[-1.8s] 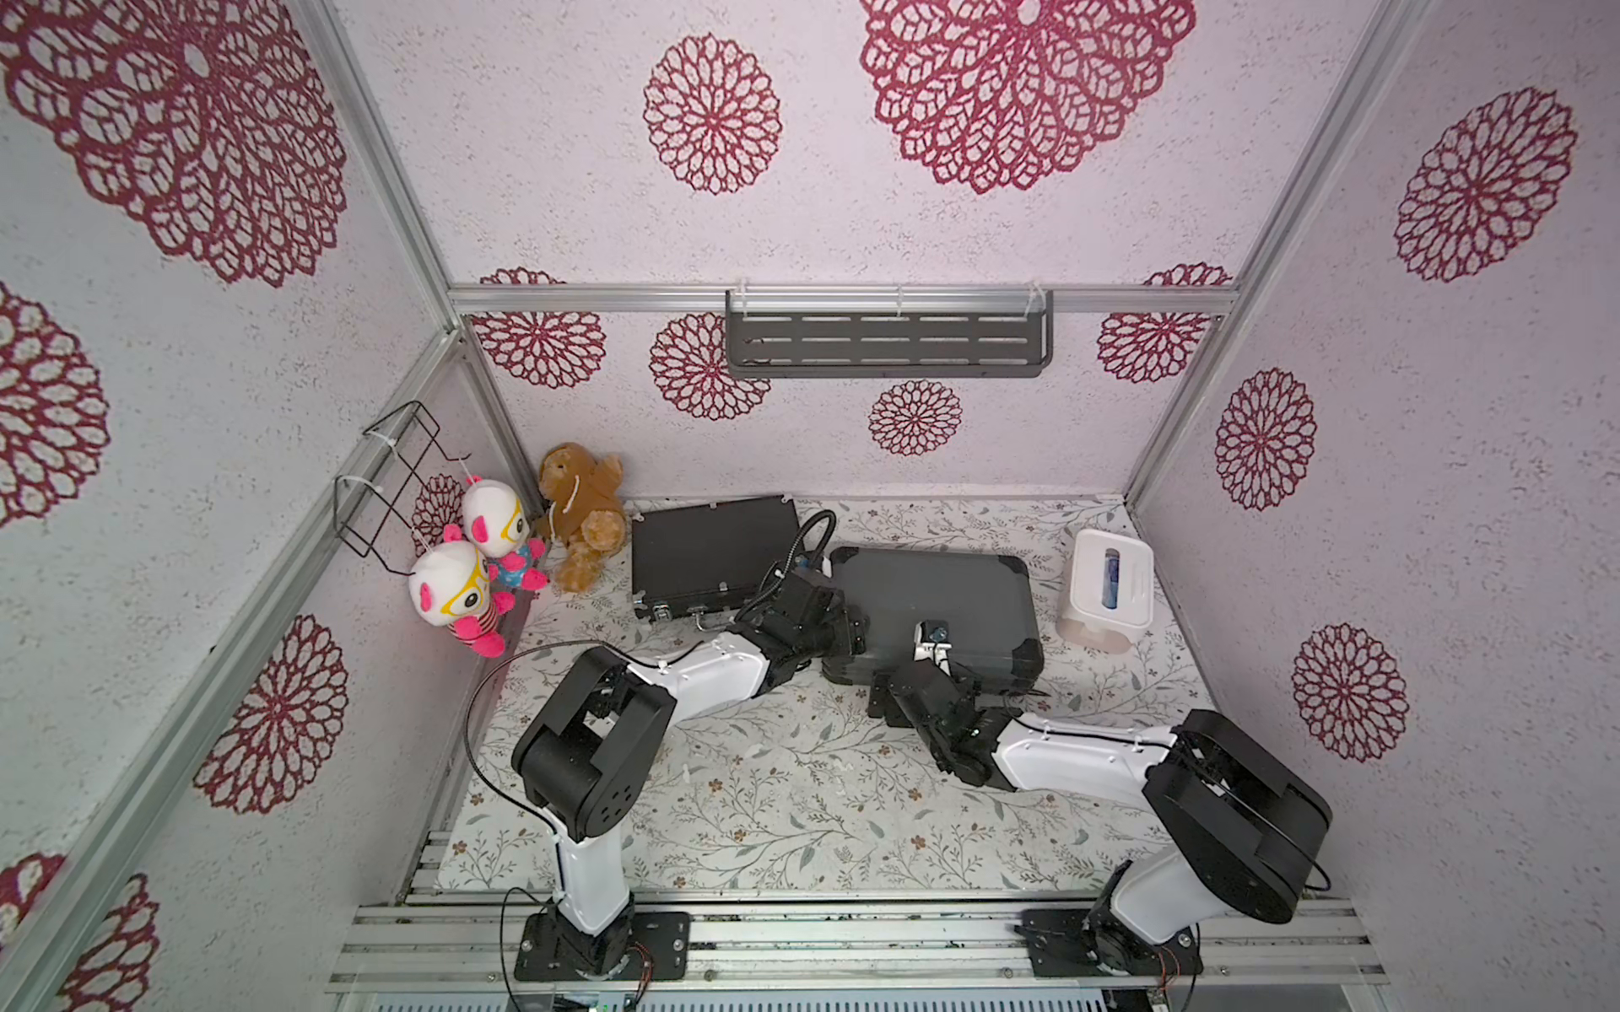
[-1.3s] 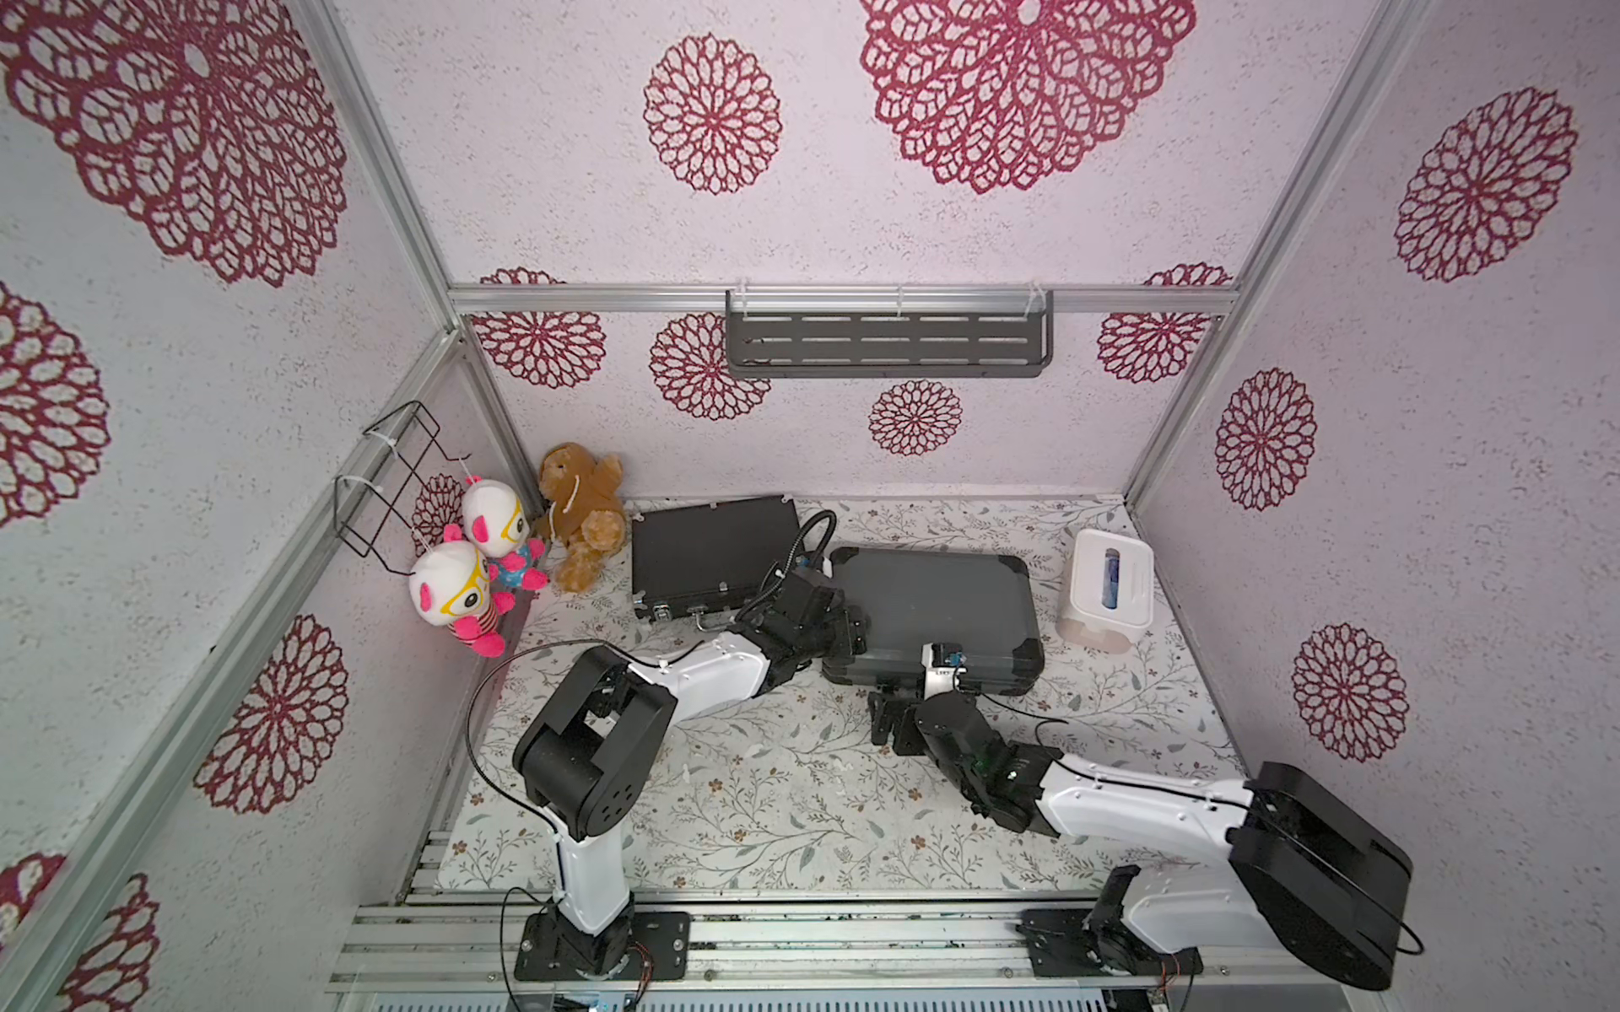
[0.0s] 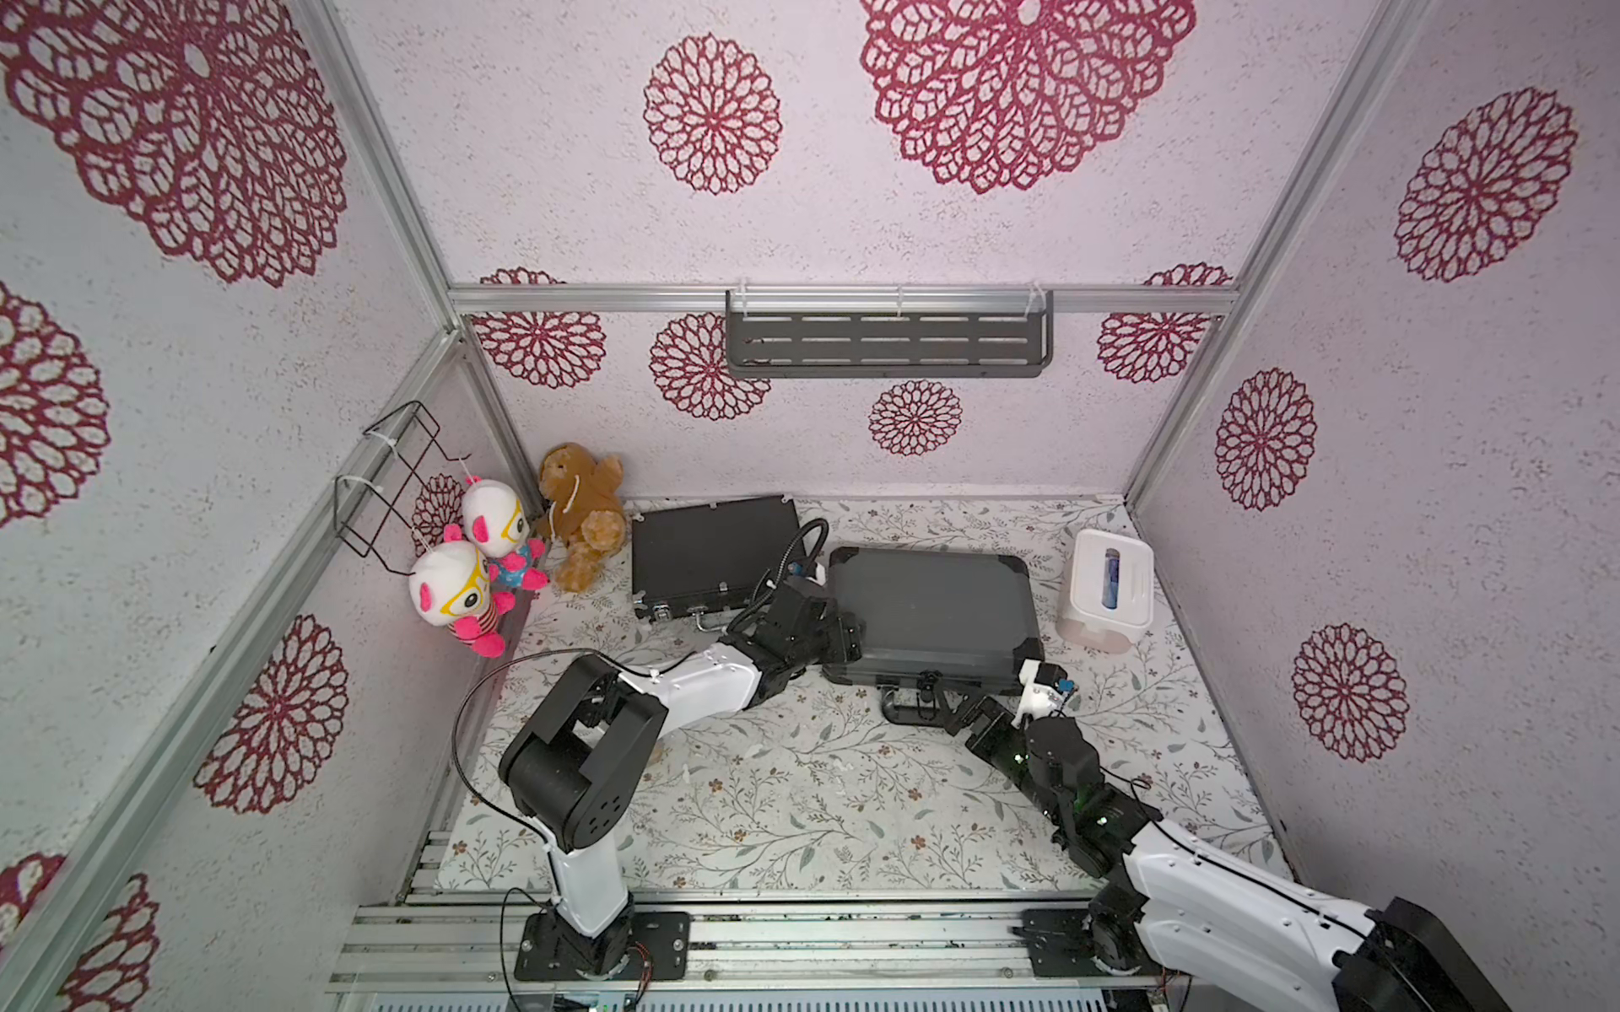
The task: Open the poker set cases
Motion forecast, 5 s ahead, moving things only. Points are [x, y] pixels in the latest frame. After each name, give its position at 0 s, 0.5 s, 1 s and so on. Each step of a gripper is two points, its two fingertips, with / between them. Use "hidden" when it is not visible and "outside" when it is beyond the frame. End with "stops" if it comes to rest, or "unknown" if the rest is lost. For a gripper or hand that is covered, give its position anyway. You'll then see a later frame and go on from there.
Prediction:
large grey poker case: [931, 622] [934, 620] [934, 620] [934, 620] [934, 620] [933, 619] [932, 616] [930, 604] [928, 581] [926, 567] [926, 567]
robot's left gripper: [818, 632]/[862, 629] [792, 638]/[841, 640] [781, 639]/[832, 642] stops
robot's right gripper: [938, 687]/[973, 712] [954, 702]/[995, 733] [976, 684]/[1013, 720] [979, 675]/[1014, 713] [956, 635]/[988, 674] [947, 622]/[971, 664] [948, 602]/[970, 645] [950, 526]/[975, 570] [947, 469]/[975, 513] [939, 474]/[971, 516] [933, 525]/[977, 557]

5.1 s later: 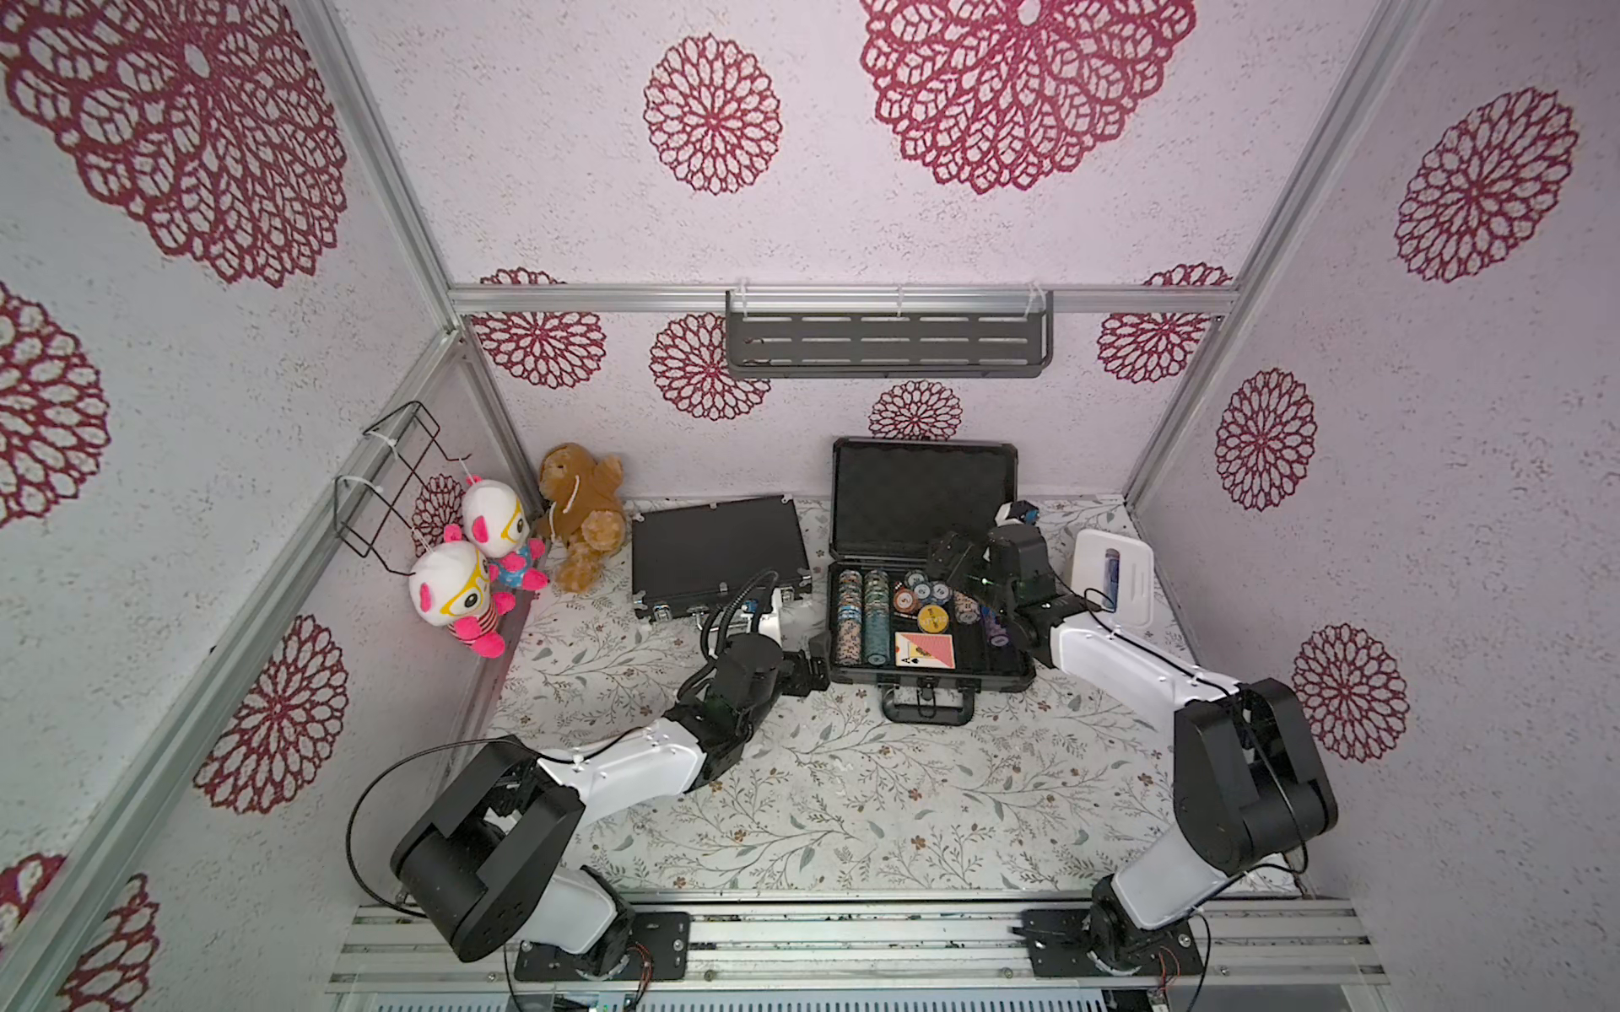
robot's left gripper: [769, 632]/[827, 635] [763, 635]/[820, 637] [803, 621]/[854, 617] [813, 622]/[863, 617] [828, 629]/[878, 620] [832, 632]/[881, 616] [852, 645]/[901, 627] [841, 650]/[891, 634] [702, 636]/[760, 614] [593, 689]/[648, 648] [583, 709]/[631, 662]
robot's right gripper: [932, 545]/[981, 571] [966, 690]/[1024, 698] [958, 671]/[1014, 673] [965, 662]/[1022, 665] [967, 662]/[1025, 666] [969, 662]/[1027, 667] [971, 662]/[1030, 667] [973, 660]/[1032, 665] [908, 624]/[961, 632] [759, 609]/[794, 615] [729, 599]/[760, 610]

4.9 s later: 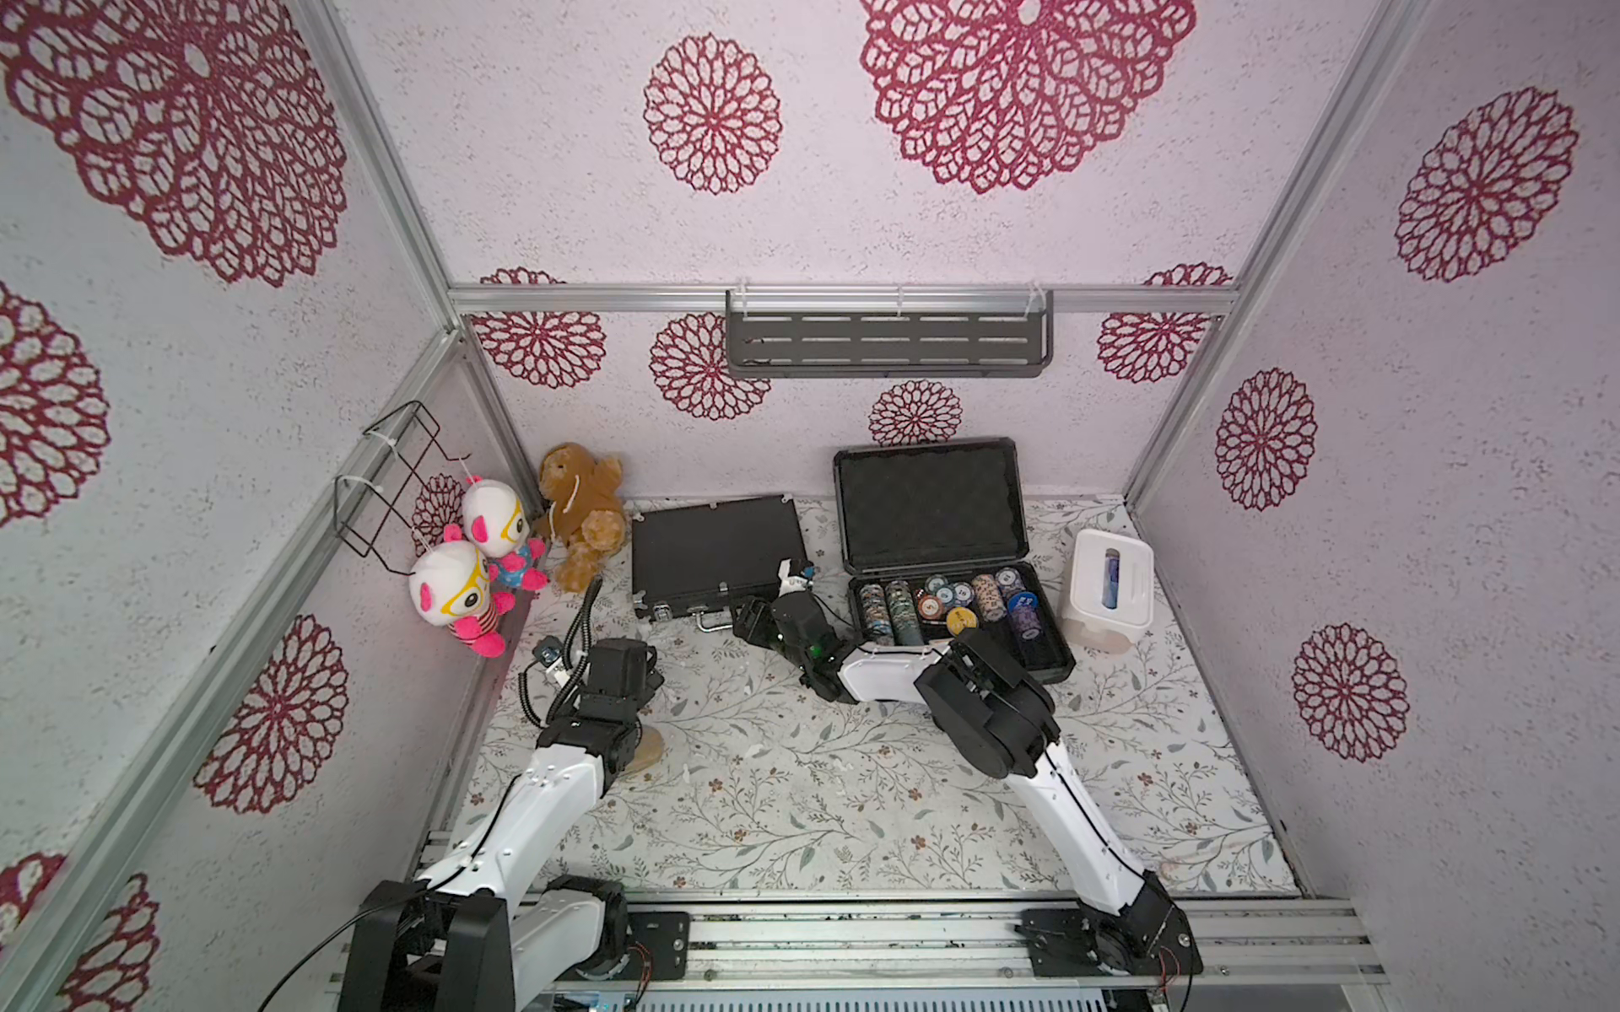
small black poker case with silver trim: [719, 557] [719, 557] [719, 557] [719, 557] [719, 557] [737, 579] [734, 595] [729, 600] [719, 602] [709, 602] [697, 598]
robot's left gripper: [581, 710]/[629, 663] [586, 707]/[633, 660] [586, 706]/[633, 658] [585, 705]/[631, 656] [584, 705]/[630, 656] [624, 701]/[670, 660] [639, 685]/[678, 642] [642, 665]/[668, 618] [653, 662]/[663, 620] [636, 661]/[637, 621] [629, 665]/[628, 628]
robot's right gripper: [733, 602]/[764, 612] [729, 591]/[754, 607] [735, 601]/[748, 617] [739, 607]/[744, 617] [745, 609]/[747, 616] [769, 631]/[771, 637] [760, 654]/[762, 660] [751, 659]/[753, 665] [728, 642]/[730, 647] [723, 642]/[726, 646] [694, 621]/[698, 625]

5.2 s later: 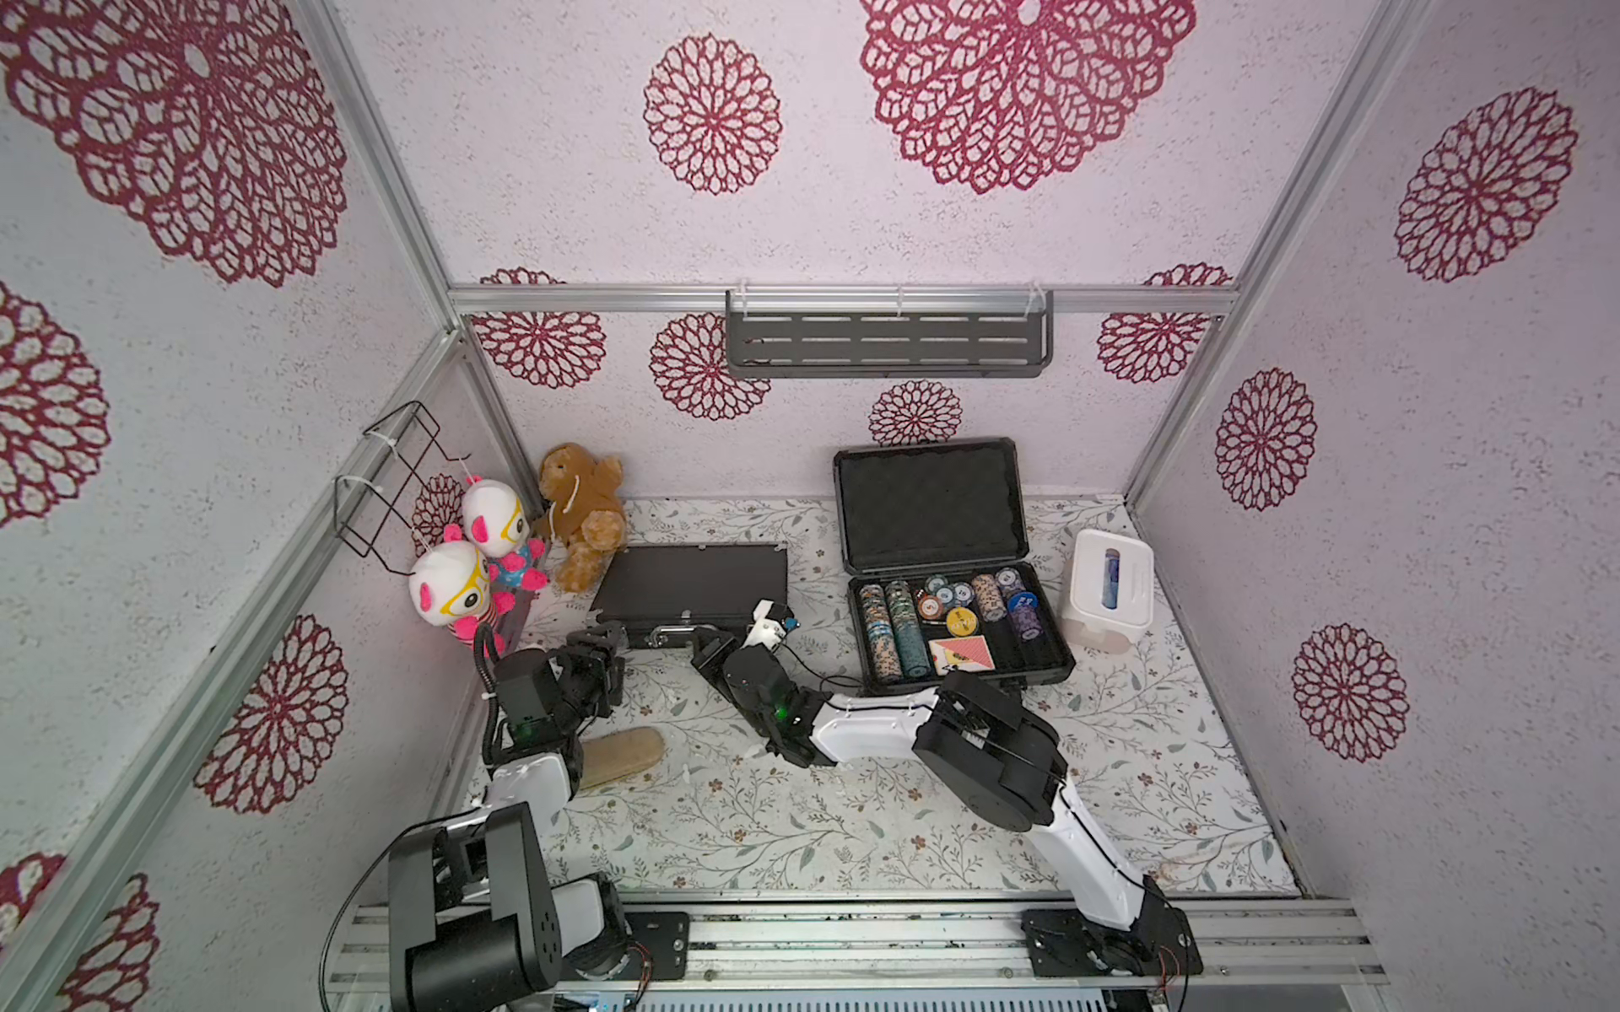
small black poker case with silver trim: [691, 595] [691, 607] [692, 607] [696, 605] [707, 600] [734, 587] stops
robot's left gripper: [621, 659]/[617, 624] [618, 662]/[612, 628] [580, 651]/[590, 599] [591, 642]/[604, 592] [613, 630]/[630, 584] [630, 627]/[649, 580] [617, 643]/[636, 595] [616, 650]/[636, 601] [614, 655]/[635, 606] [612, 652]/[631, 603] [602, 669]/[623, 619]
robot's right gripper: [693, 628]/[696, 631] [680, 568]/[681, 570] [717, 642]/[732, 656] [728, 638]/[748, 657] [747, 618]/[766, 639] [759, 644]/[785, 662] [763, 623]/[786, 646] [762, 626]/[777, 647] [749, 638]/[761, 658] stops

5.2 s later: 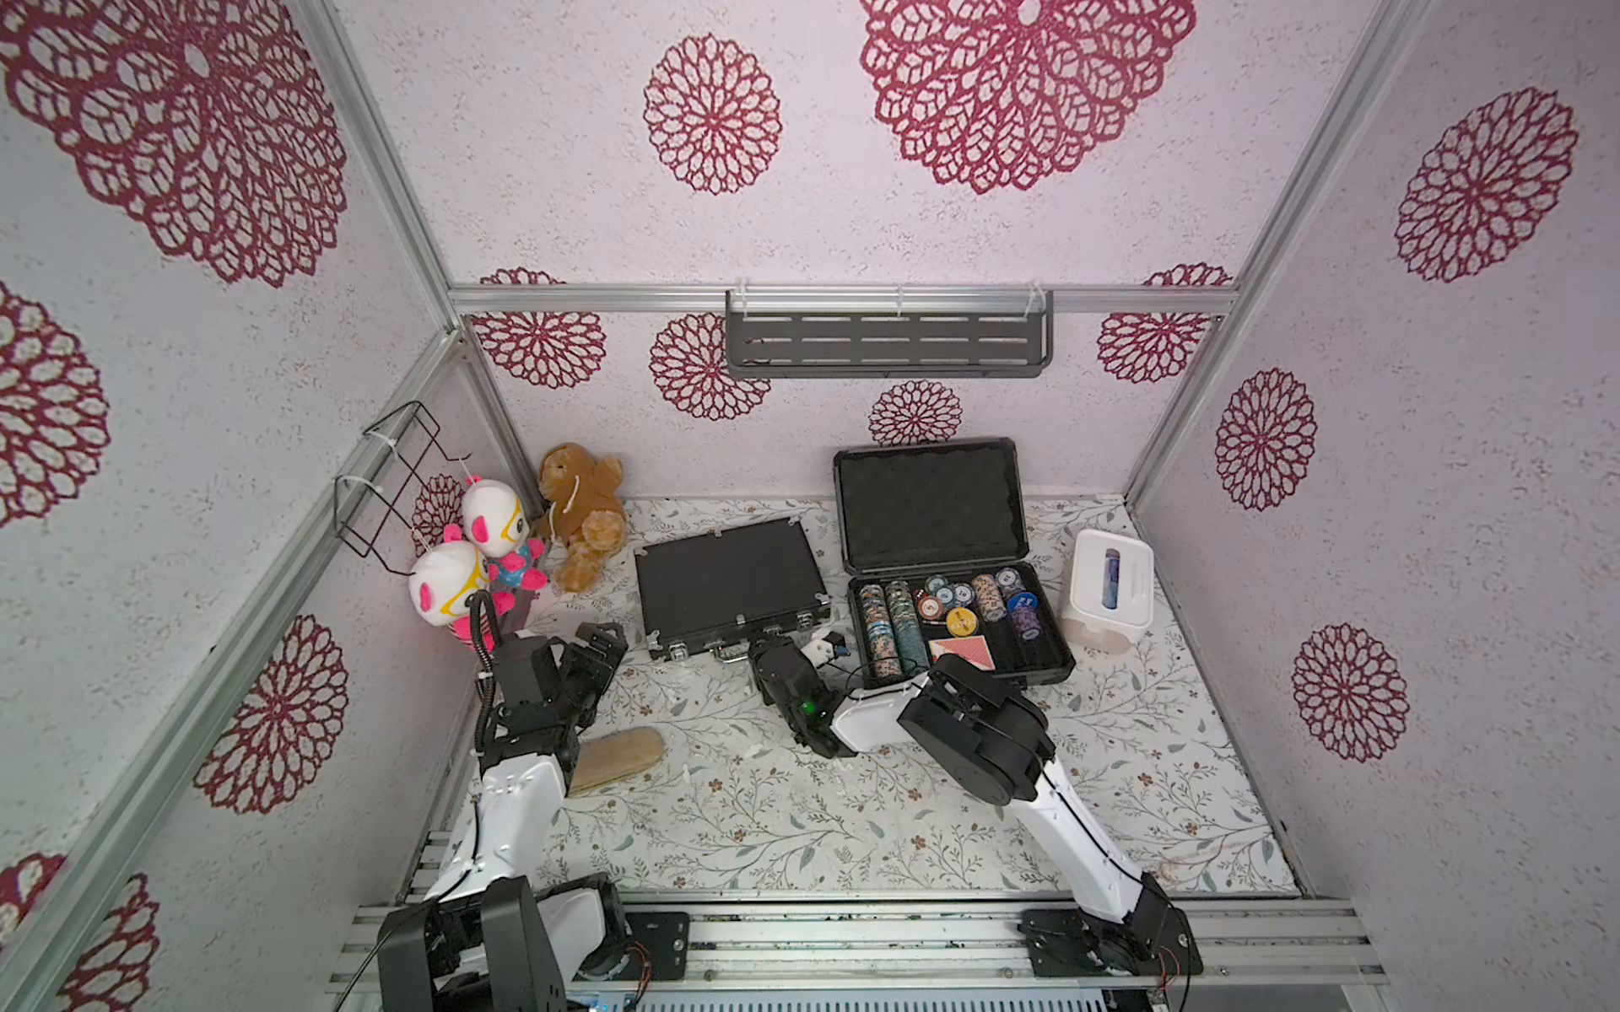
small black poker case with silver trim: [732, 589] [723, 584] [714, 579] [706, 574] stops
robot's left gripper: [596, 678]/[618, 627] [598, 690]/[617, 637] [613, 677]/[620, 627] [634, 659]/[633, 622] [636, 645]/[624, 613] [639, 640]/[625, 609] [646, 649]/[634, 619] [645, 640]/[633, 613] stops
robot's right gripper: [757, 633]/[760, 644] [750, 635]/[751, 641] [735, 629]/[737, 635] [707, 598]/[708, 603] stops

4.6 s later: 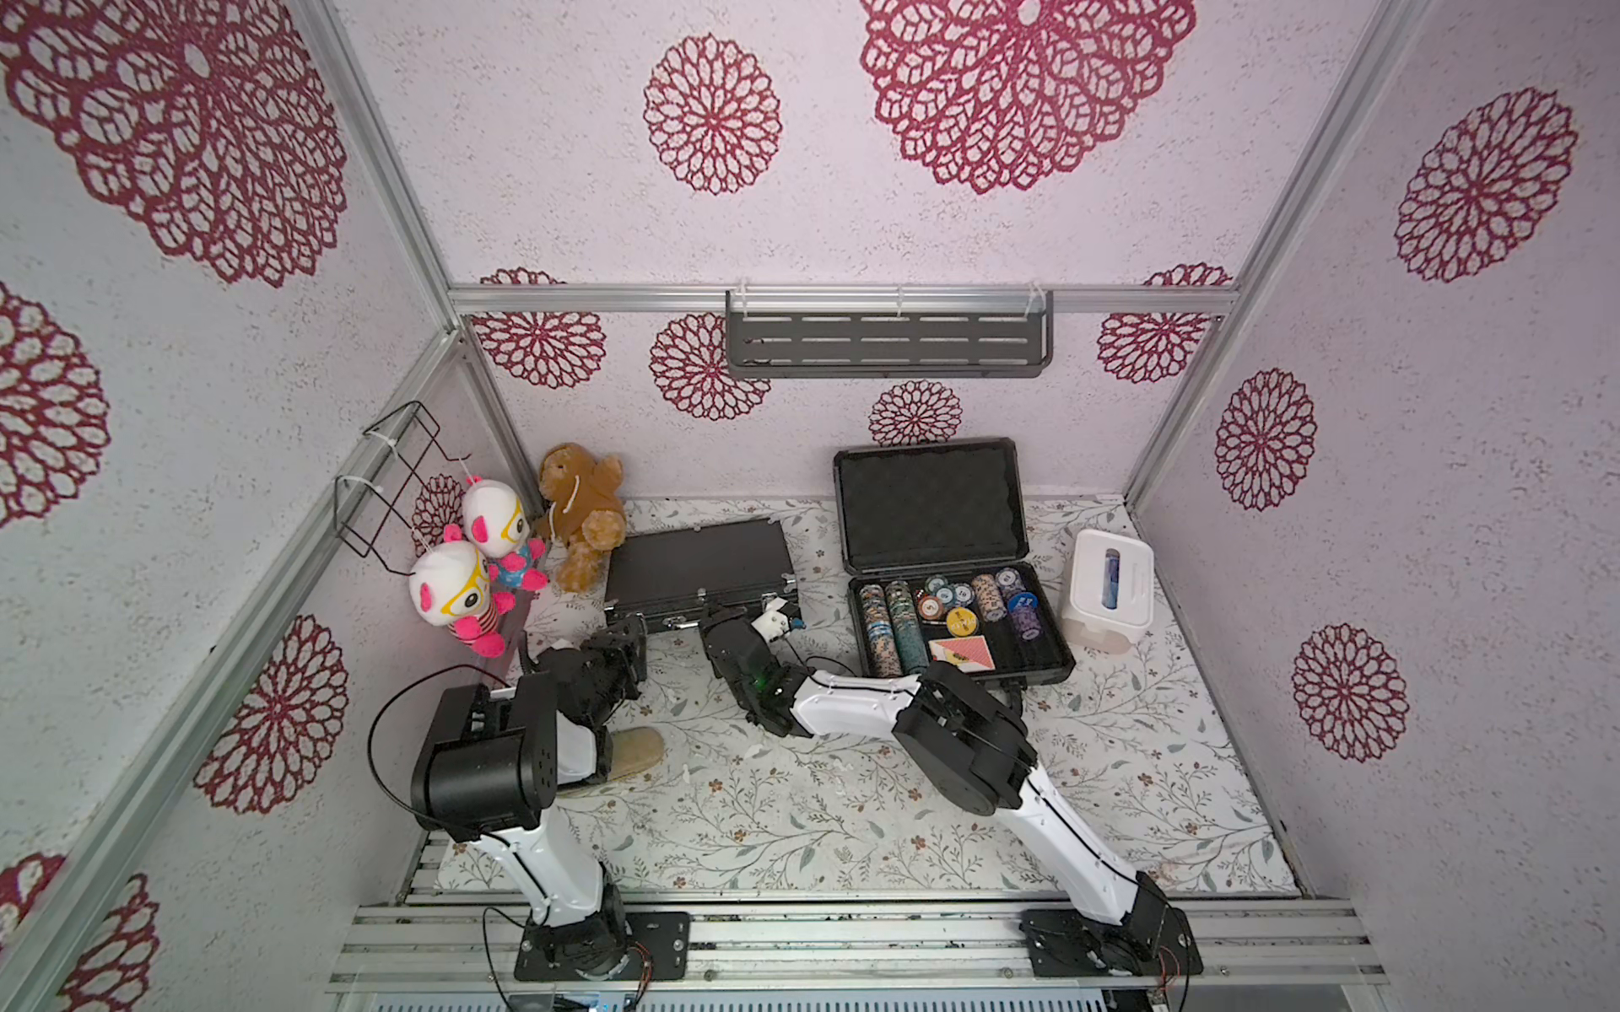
robot's left gripper: [642, 637]/[636, 618] [641, 634]/[639, 617] [619, 612]/[626, 579] [618, 654]/[631, 615] [601, 658]/[619, 608] [584, 649]/[607, 597] [595, 625]/[619, 577] [620, 634]/[647, 587] [633, 615]/[661, 572] [651, 601]/[682, 563] [631, 593]/[672, 552]
robot's right gripper: [705, 603]/[707, 609] [703, 600]/[705, 606] [709, 618]/[711, 623] [721, 637]/[723, 643] [719, 646]/[730, 667] [727, 630]/[777, 636] [780, 568]/[827, 572] [763, 594]/[807, 595] [763, 603]/[805, 605] [777, 616]/[820, 620] [773, 635]/[821, 636]

